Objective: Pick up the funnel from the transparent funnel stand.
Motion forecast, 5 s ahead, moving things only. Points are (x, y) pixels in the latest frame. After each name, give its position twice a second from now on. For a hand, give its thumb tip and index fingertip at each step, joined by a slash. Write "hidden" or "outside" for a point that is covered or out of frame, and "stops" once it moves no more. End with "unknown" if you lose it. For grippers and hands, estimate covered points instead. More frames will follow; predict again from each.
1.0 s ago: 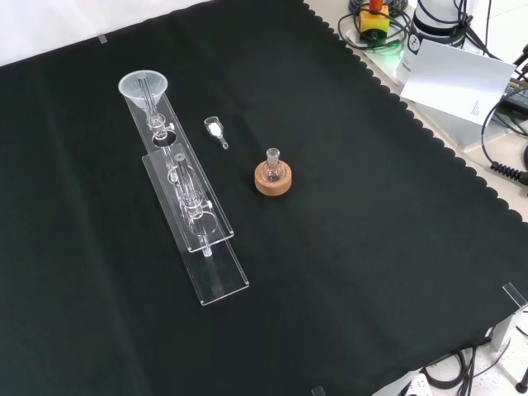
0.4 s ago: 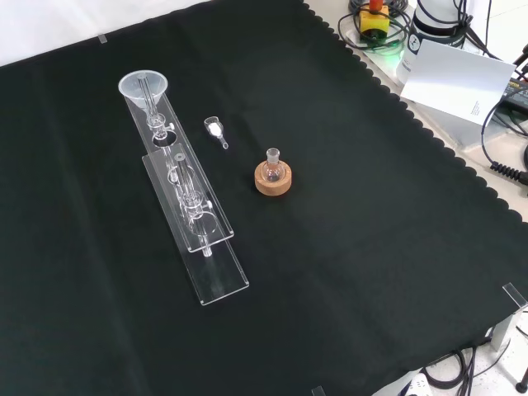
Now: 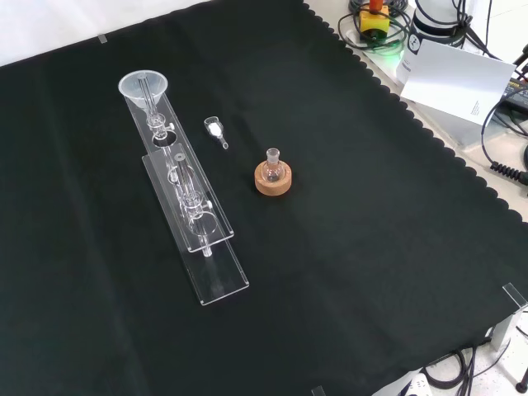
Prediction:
five-fingered robot hand: outside outside outside outside (159, 25)/(91, 6) (165, 33)/(94, 19) (174, 47)/(100, 40) (178, 60)/(102, 57) (181, 72)/(103, 73) (184, 82)/(105, 86) (183, 87)/(103, 90)

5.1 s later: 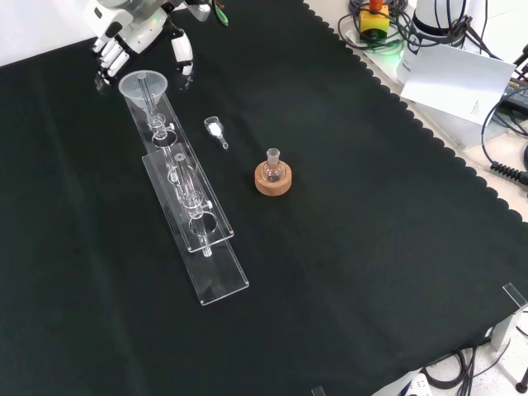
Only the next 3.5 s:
translucent plastic funnel: (144, 90) (144, 90) (144, 90) (144, 90) (145, 90) (145, 85) (143, 73) (142, 62)
five-fingered robot hand: (183, 87)/(103, 91) (182, 89)/(101, 94) (180, 90)/(99, 94) (177, 89)/(99, 94) (174, 89)/(103, 96) (173, 85)/(110, 91) (173, 74)/(109, 77) (172, 64)/(106, 65)

